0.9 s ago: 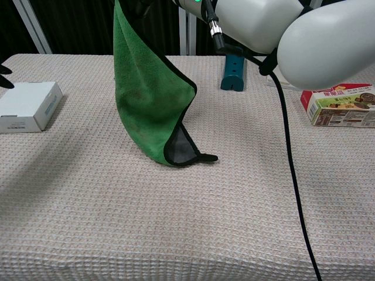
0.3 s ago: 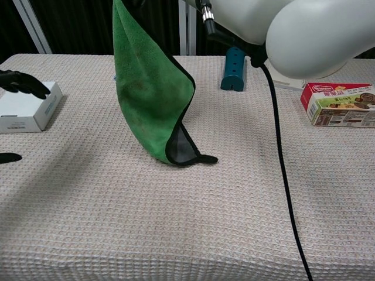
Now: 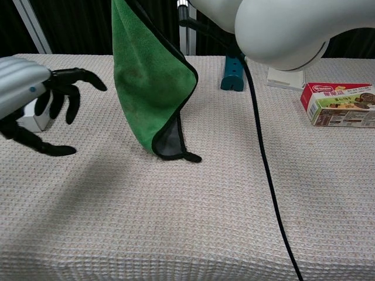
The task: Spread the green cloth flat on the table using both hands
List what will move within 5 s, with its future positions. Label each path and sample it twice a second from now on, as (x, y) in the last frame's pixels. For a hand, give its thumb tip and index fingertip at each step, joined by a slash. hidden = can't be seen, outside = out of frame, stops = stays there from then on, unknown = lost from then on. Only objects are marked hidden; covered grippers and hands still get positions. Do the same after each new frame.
green cloth with black trim: (150, 75) (144, 56) (145, 56) (147, 58) (149, 59) (146, 63) (141, 63) (137, 63) (139, 63) (143, 65) (143, 62)
left robot hand: (75, 151)/(105, 90) (141, 121)/(175, 51) (159, 112)/(182, 47) (146, 114)/(161, 64) (126, 113)/(136, 70) (103, 121)/(111, 77) (98, 119)/(97, 72) (101, 104)/(96, 59) (109, 104)/(99, 75) (94, 99)/(92, 80) (66, 84)/(76, 63)

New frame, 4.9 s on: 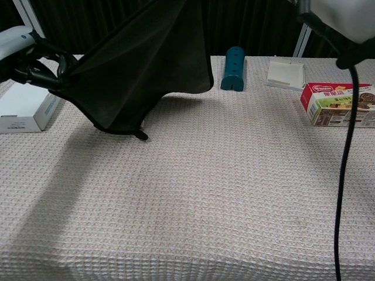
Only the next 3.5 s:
green cloth with black trim: (144, 66) (139, 47) (134, 29) (135, 53) (143, 113) (146, 130) (146, 141) (147, 147)
left robot hand: (66, 84)/(76, 63) outside outside outside (58, 125)/(81, 91) (59, 164)/(81, 128) (58, 187)/(84, 144) (60, 200)/(88, 153)
right robot hand: outside outside outside outside (226, 109)/(212, 98) (227, 149)/(213, 136) (232, 181)/(202, 154) (244, 207)/(189, 159)

